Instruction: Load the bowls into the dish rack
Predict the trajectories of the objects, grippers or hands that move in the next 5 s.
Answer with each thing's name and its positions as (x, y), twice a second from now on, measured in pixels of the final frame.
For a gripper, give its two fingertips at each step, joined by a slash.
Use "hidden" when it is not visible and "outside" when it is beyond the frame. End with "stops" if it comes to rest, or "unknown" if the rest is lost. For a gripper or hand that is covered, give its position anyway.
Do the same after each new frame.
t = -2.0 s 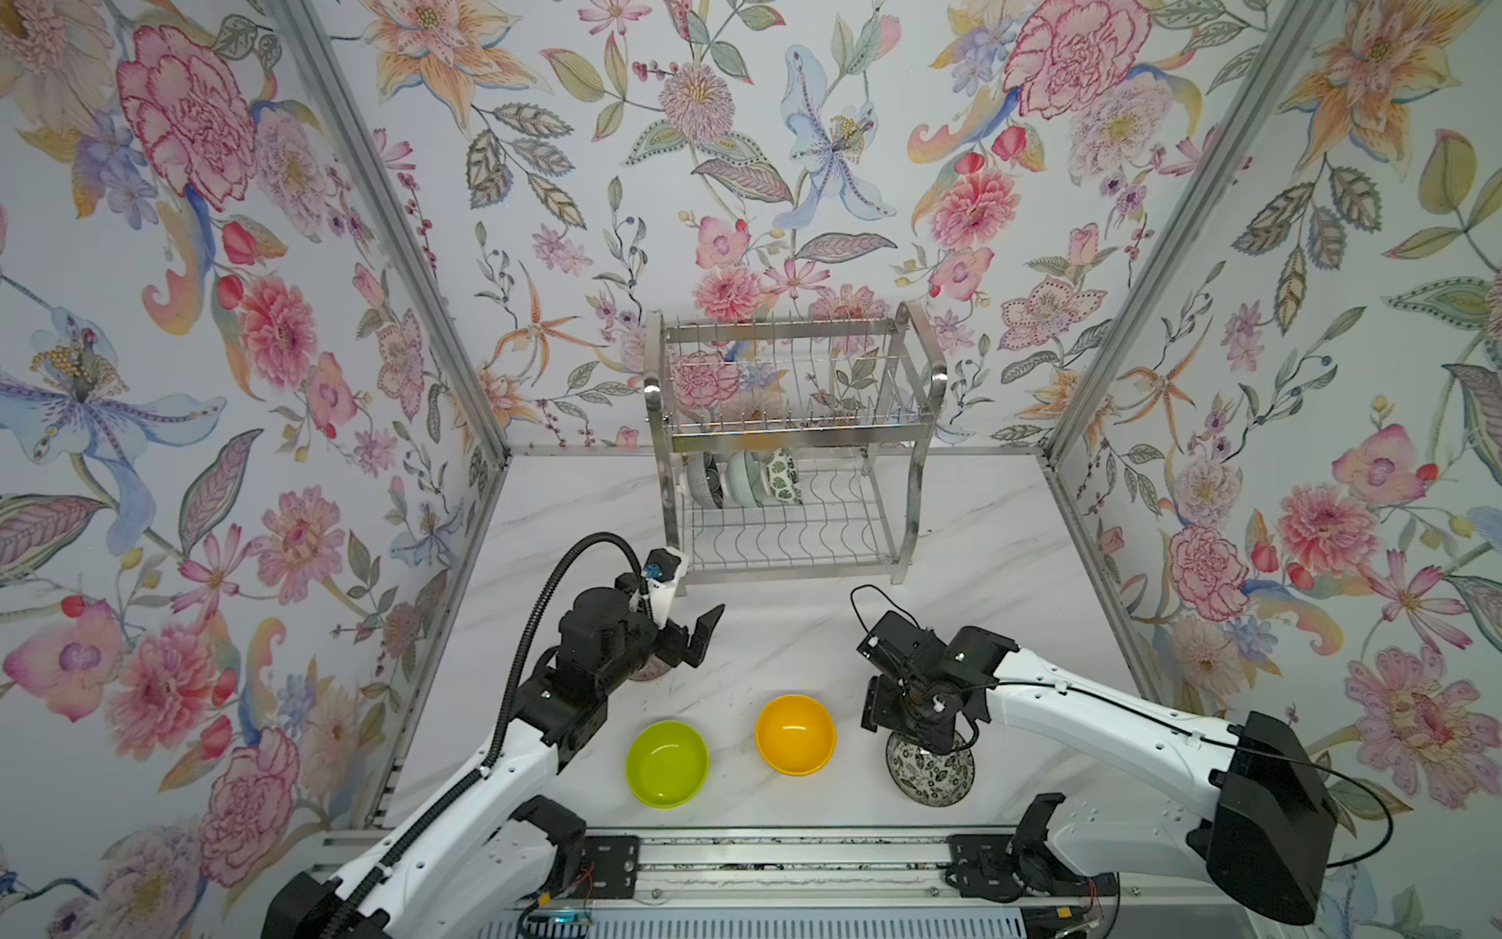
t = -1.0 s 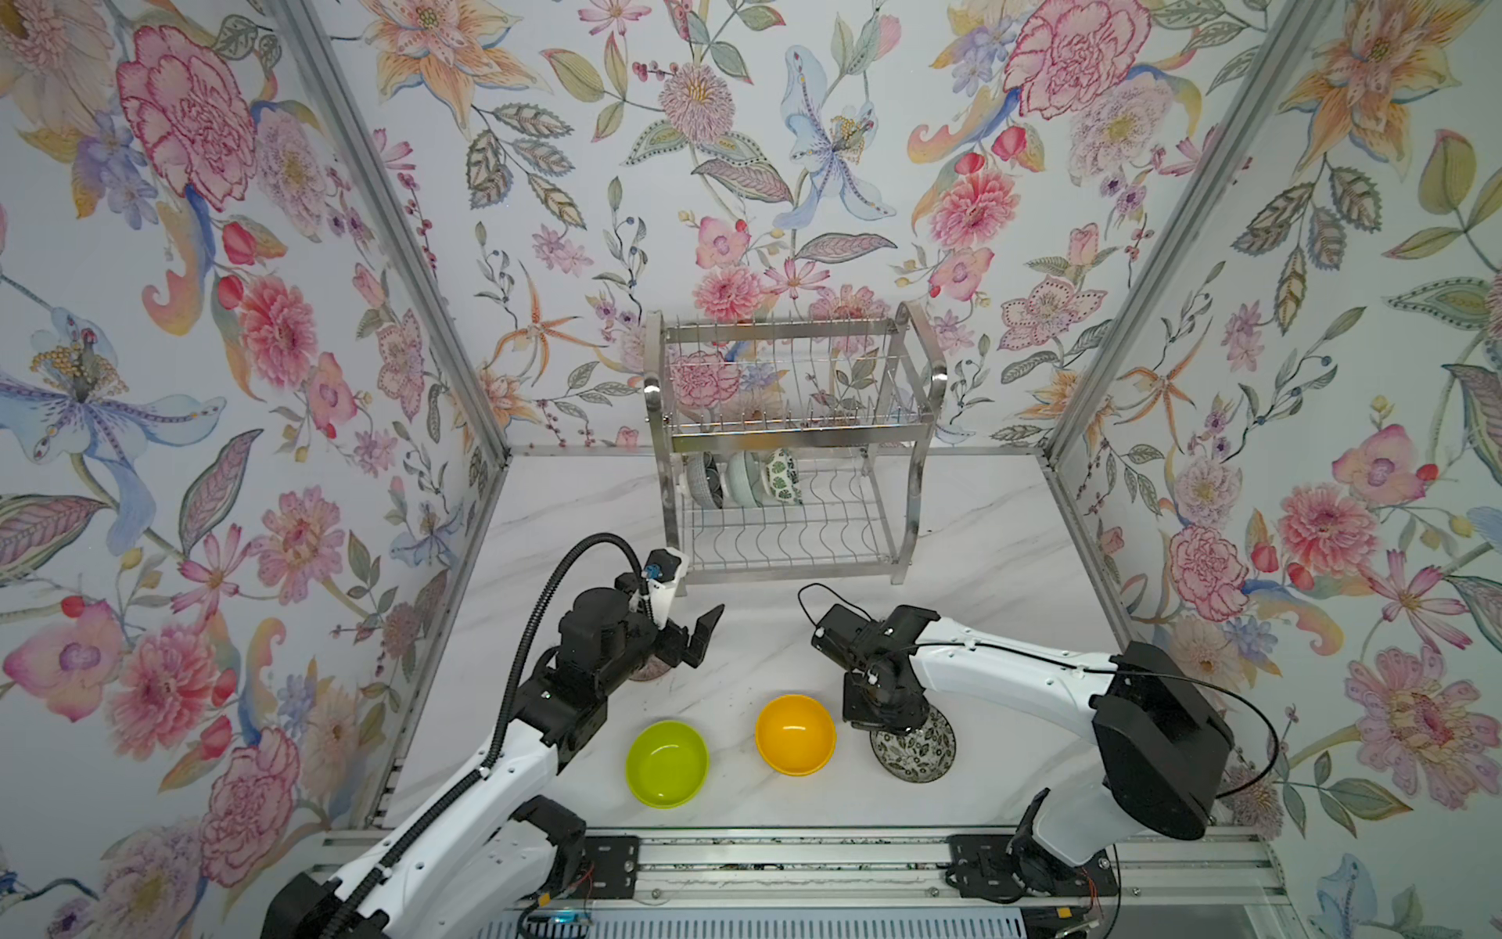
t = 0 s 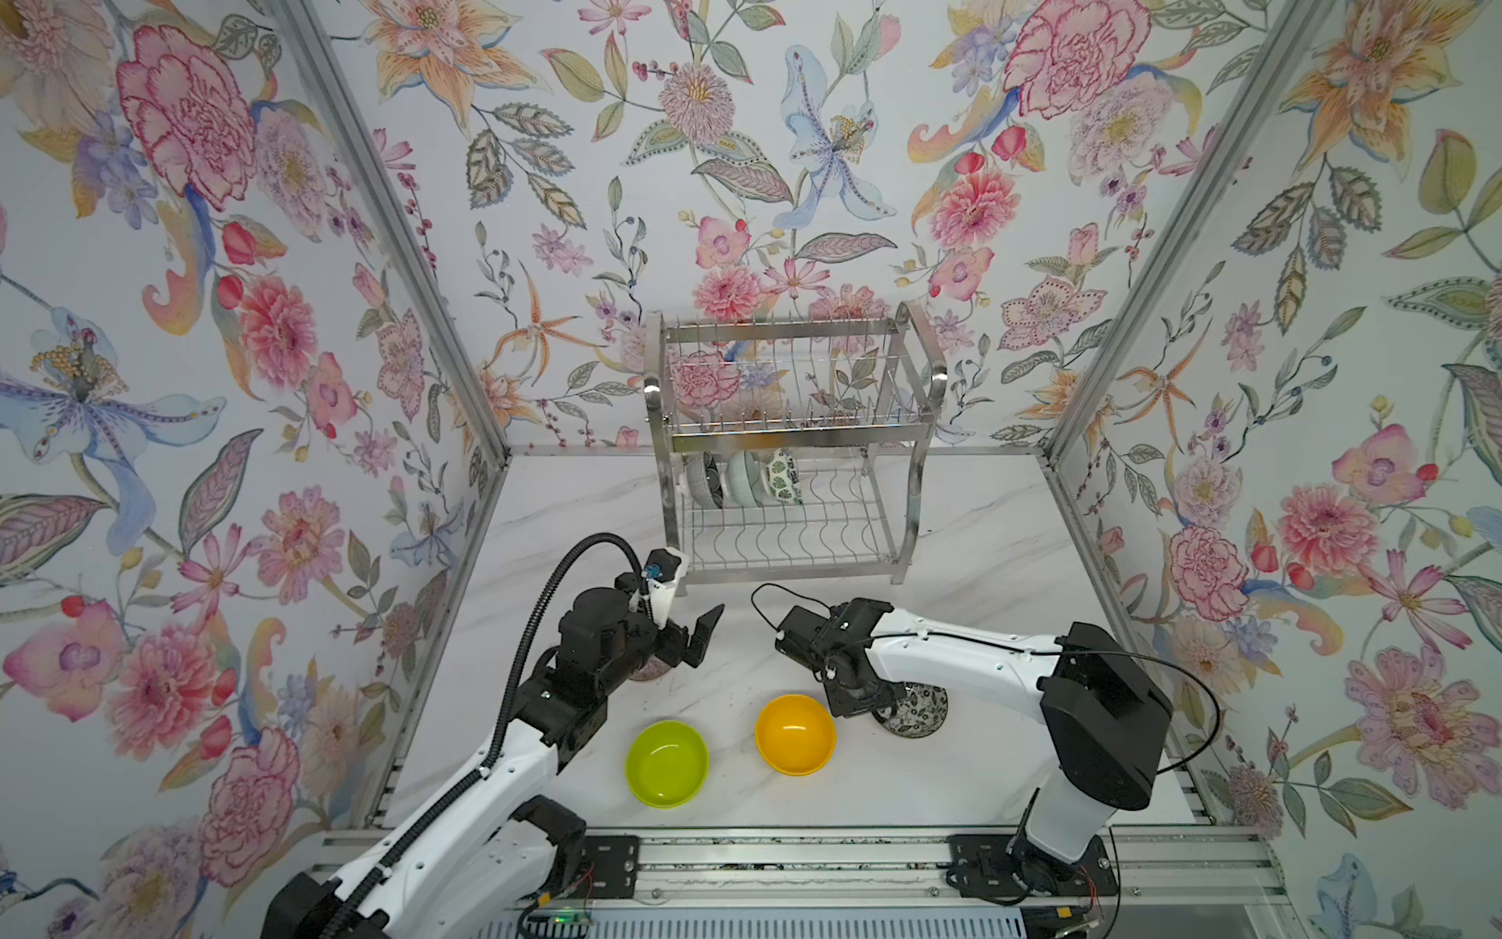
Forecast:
pink bowl with black-and-white patterned inside: (908, 702) (907, 702) (904, 698) (906, 697) (906, 697) (934, 668) (963, 638) (1009, 599) (1000, 540) (934, 481) (901, 463)
robot's right gripper: (864, 699)/(876, 695) (861, 705)/(872, 701) (864, 702)/(869, 701) (866, 701)/(875, 699) (864, 700)/(875, 697) (872, 689)/(874, 689) (917, 626)/(919, 626) (977, 569)/(979, 571) (979, 507)/(981, 509) (932, 456)/(933, 458) (904, 438)/(905, 439)

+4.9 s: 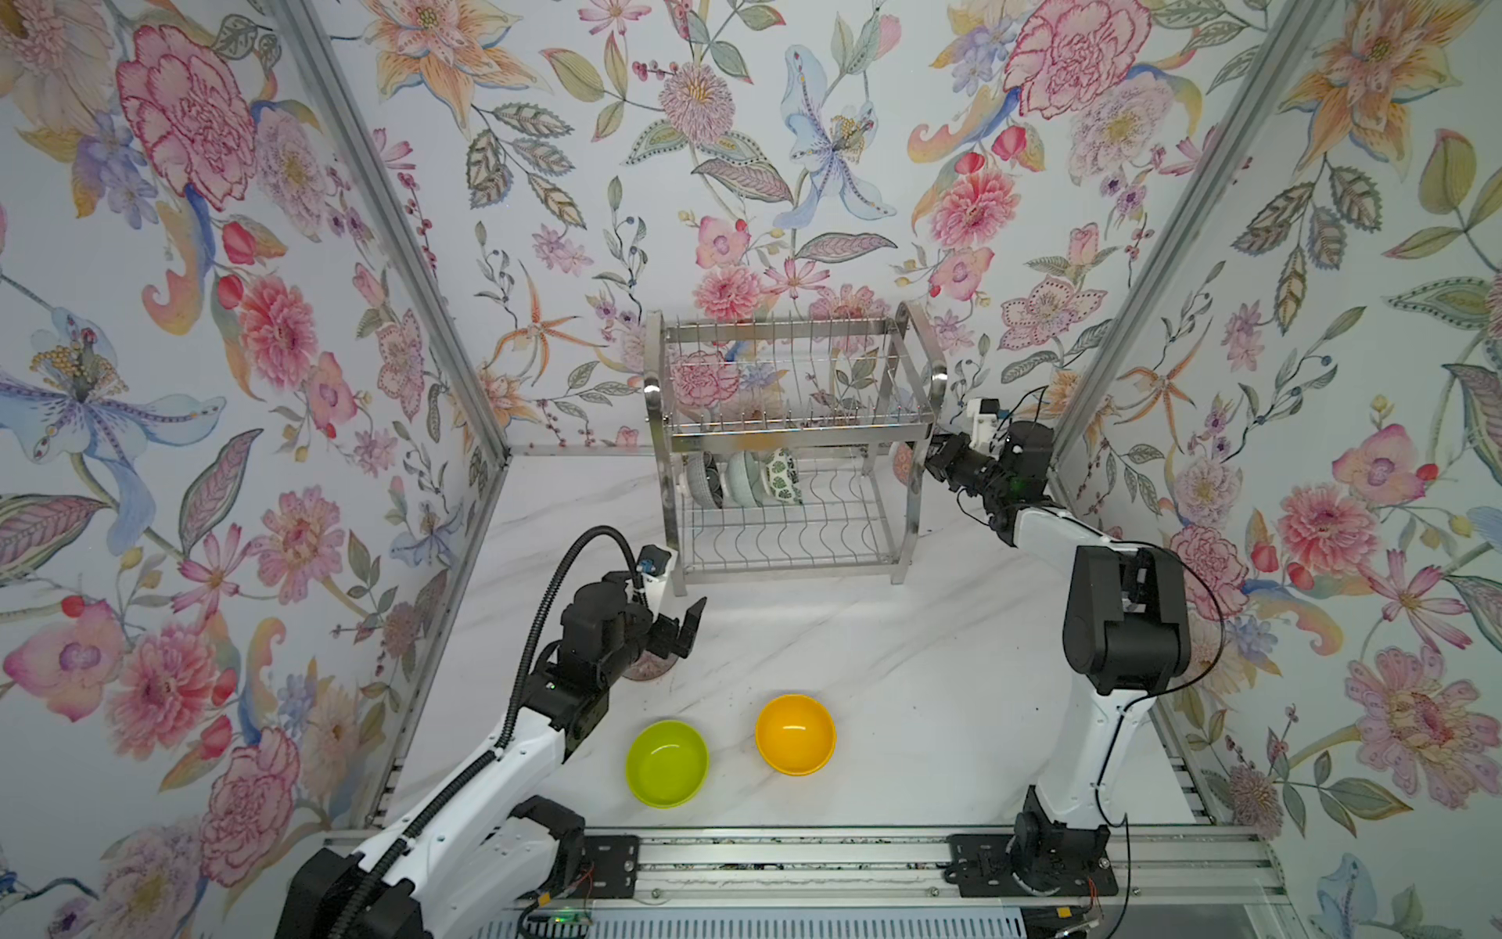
pink bowl with black-and-white patterned inside: (904, 462) (890, 465) (883, 467) (874, 467) (866, 469) (858, 471) (845, 473) stops
robot's right gripper: (909, 439)/(909, 440) (891, 444)/(891, 444) (883, 445)/(883, 446) (871, 447)/(871, 447) (862, 453)/(862, 454) (858, 450)/(858, 451) (843, 458)/(843, 459) (836, 457)/(835, 458) (840, 464)/(840, 464) stops

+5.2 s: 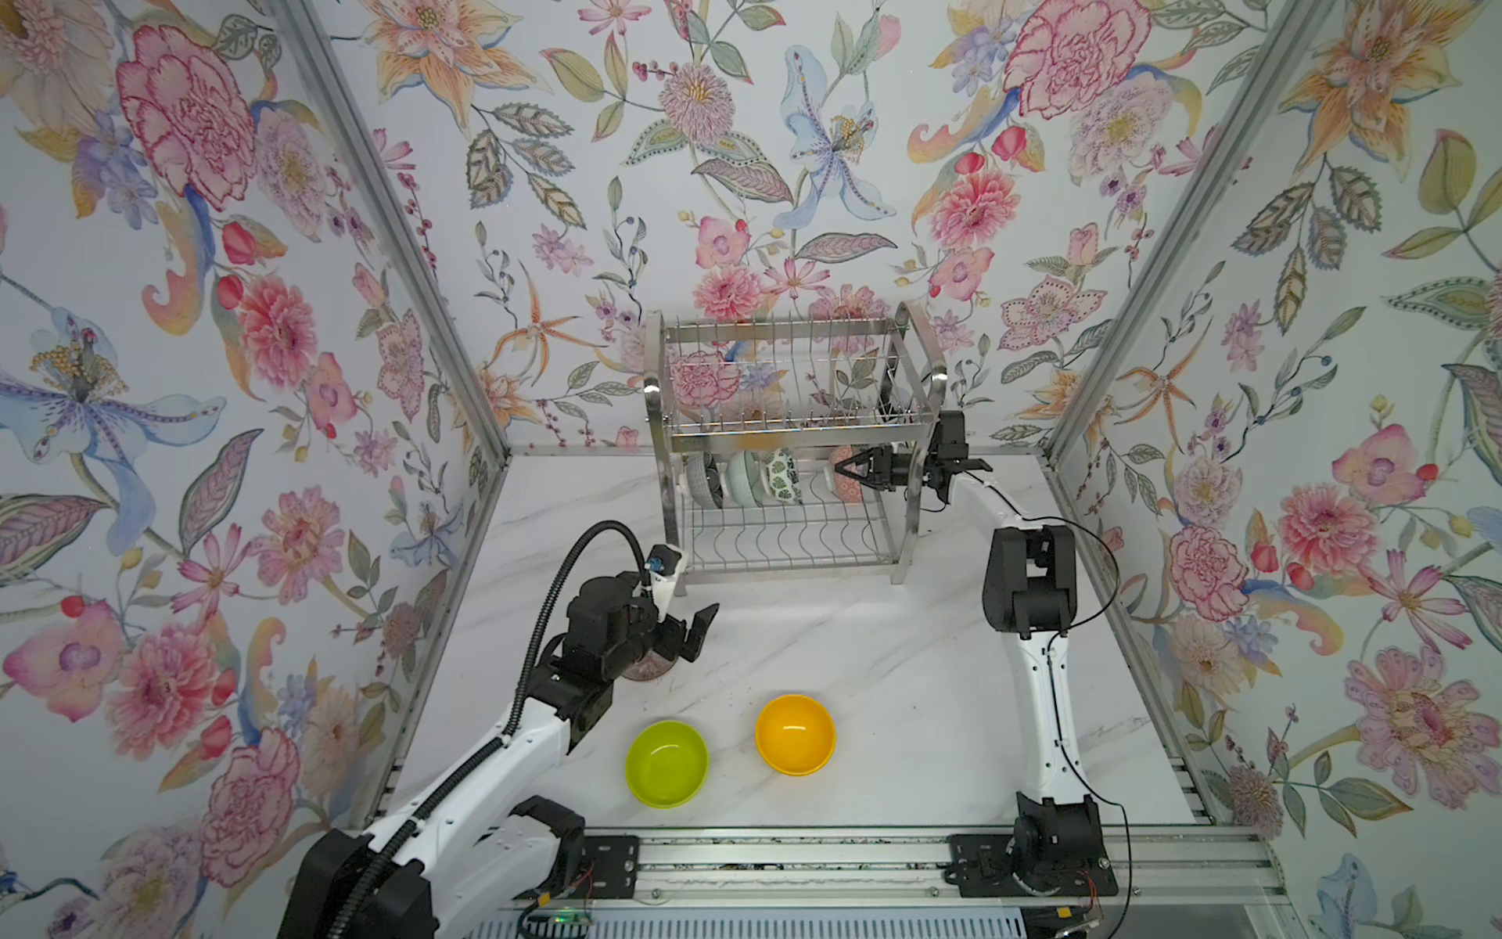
robot's left gripper: (664, 576)/(717, 607) (655, 571)/(711, 597) (631, 567)/(693, 582) (609, 578)/(672, 581) (593, 590)/(656, 584) (593, 601)/(654, 592) (595, 603)/(656, 593) (597, 613)/(657, 602) (605, 618)/(664, 609) stops
robot's right gripper: (835, 467)/(838, 470) (843, 464)/(847, 469) (866, 454)/(870, 461) (917, 445)/(924, 458) (959, 457)/(972, 477) (959, 498)/(974, 523) (977, 501)/(1000, 526) (953, 495)/(988, 511) (866, 524)/(902, 521) (802, 581)/(829, 565) (776, 628)/(796, 606)

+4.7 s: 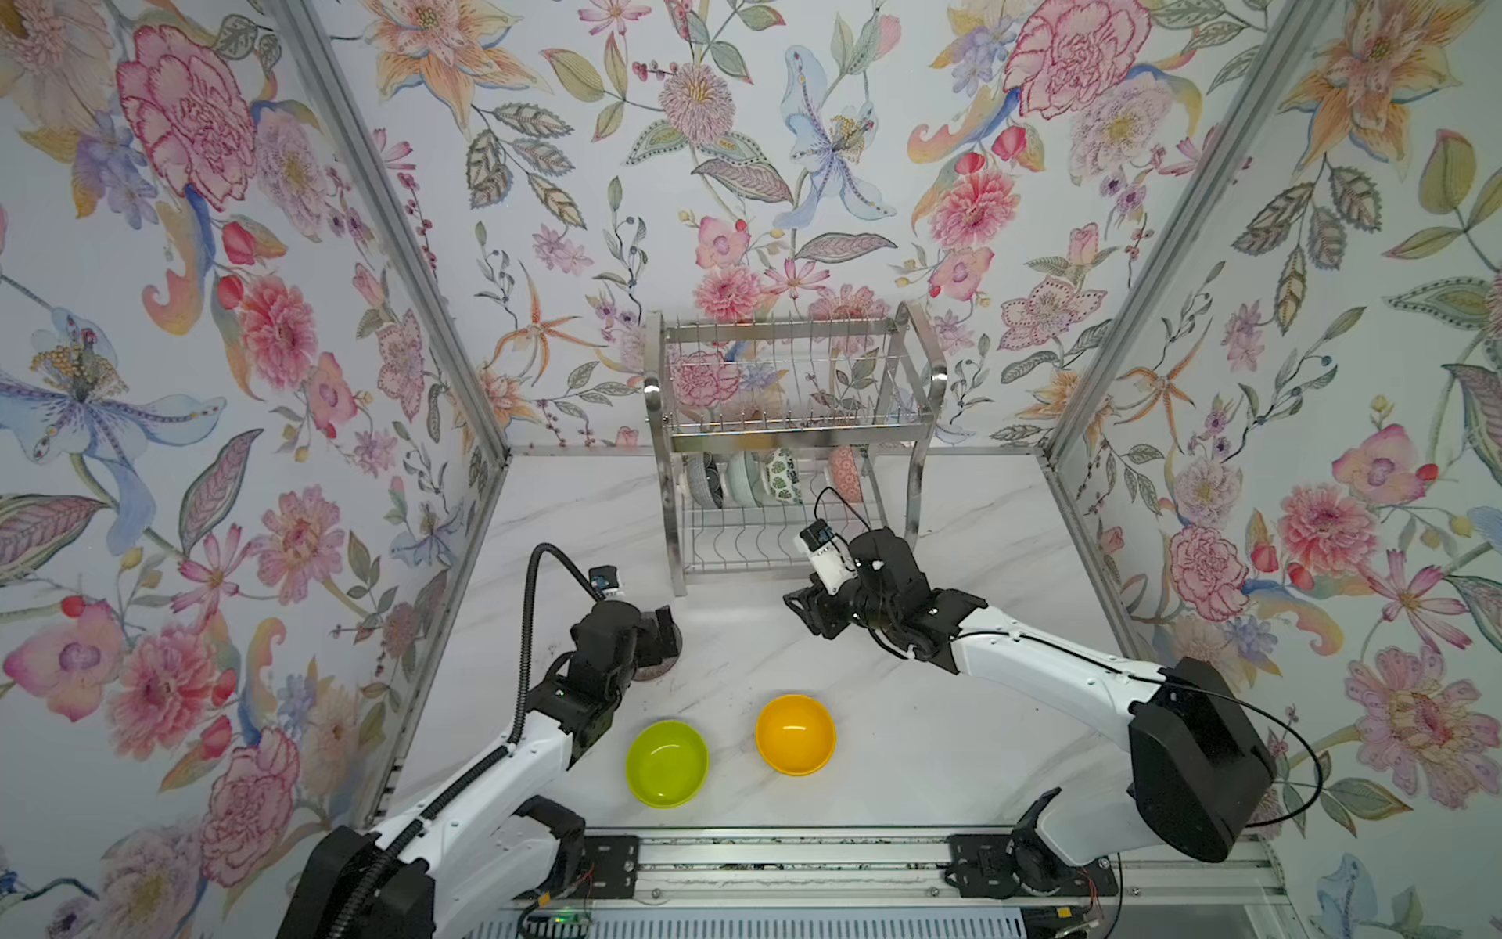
orange bowl: (796, 735) (796, 735) (796, 735) (796, 726) (800, 704) (807, 675) (812, 653) hidden hidden hidden hidden
robot's right gripper: (786, 600)/(810, 580) (779, 644)/(797, 621) (778, 683)/(793, 658) (790, 706)/(805, 680) (827, 644)/(848, 629) (800, 646)/(819, 626) (790, 690)/(802, 666) (792, 692)/(800, 670) (798, 685)/(804, 671) (800, 680)/(801, 675) (795, 647)/(796, 645)

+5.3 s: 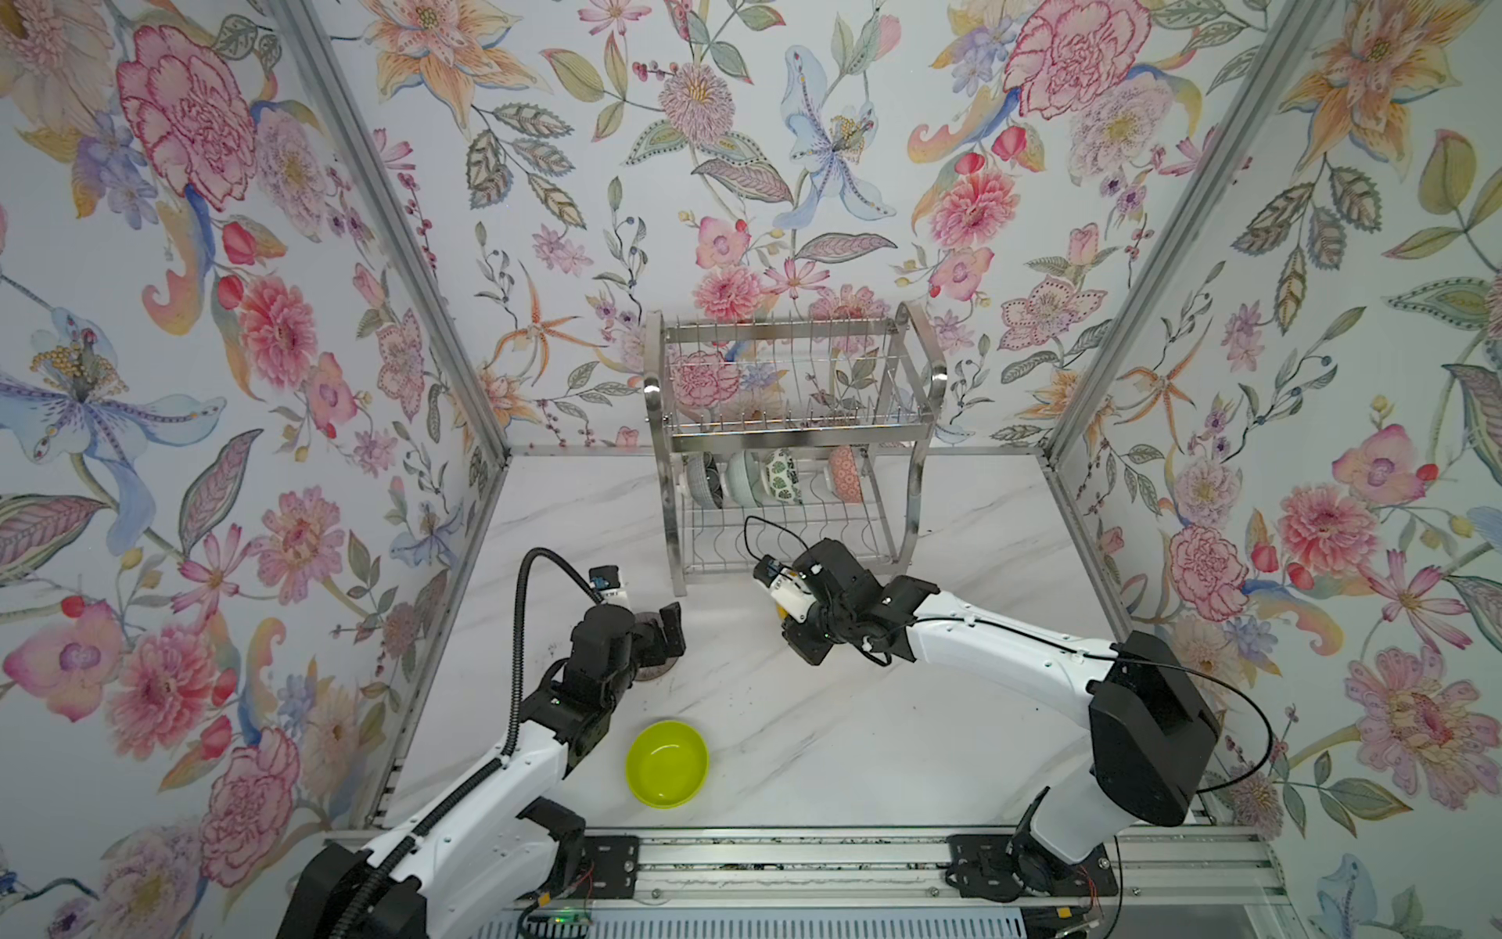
orange bowl: (810, 603) (784, 559) (767, 531) (770, 512) (740, 510) (715, 516) stops
robot's left gripper: (621, 615)/(679, 607) (633, 585)/(694, 591) (652, 590)/(707, 611) (632, 588)/(688, 604) (623, 582)/(682, 595) (634, 581)/(690, 599) (645, 582)/(697, 604) (658, 583)/(707, 611) (661, 584)/(709, 613) stops
robot's right gripper: (786, 626)/(787, 624) (759, 582)/(760, 580) (741, 548)/(743, 547) (742, 520)/(744, 520) (725, 510)/(727, 510) (705, 516)/(706, 515) stops

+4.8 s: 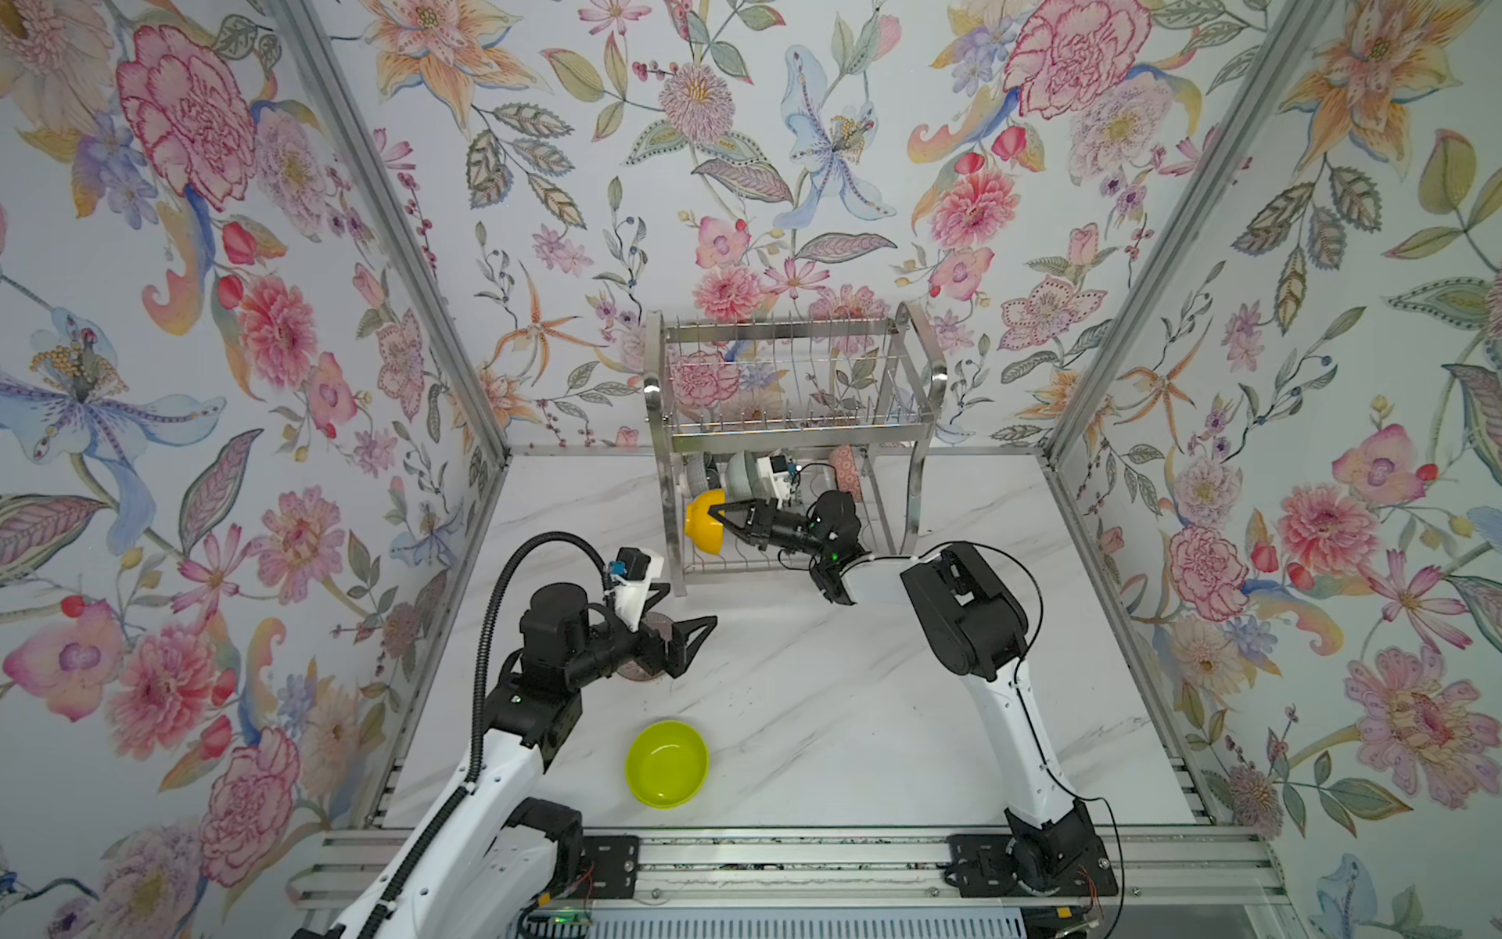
robot's left gripper: (670, 587)/(715, 620) (664, 584)/(711, 616) (612, 575)/(673, 592) (609, 576)/(670, 592) (610, 577)/(670, 593) (610, 577)/(671, 593) (609, 577)/(670, 593) (609, 577)/(669, 593) (602, 581)/(664, 593) stops
robot's right gripper: (710, 510)/(710, 511) (709, 510)/(709, 511) (709, 516)/(709, 517) (710, 513)/(710, 514) (710, 512)/(710, 513) (710, 516)/(710, 517) (709, 520)/(709, 521) (705, 517)/(707, 521) (716, 519)/(721, 522) (727, 530)/(736, 532) (720, 555)/(731, 549)

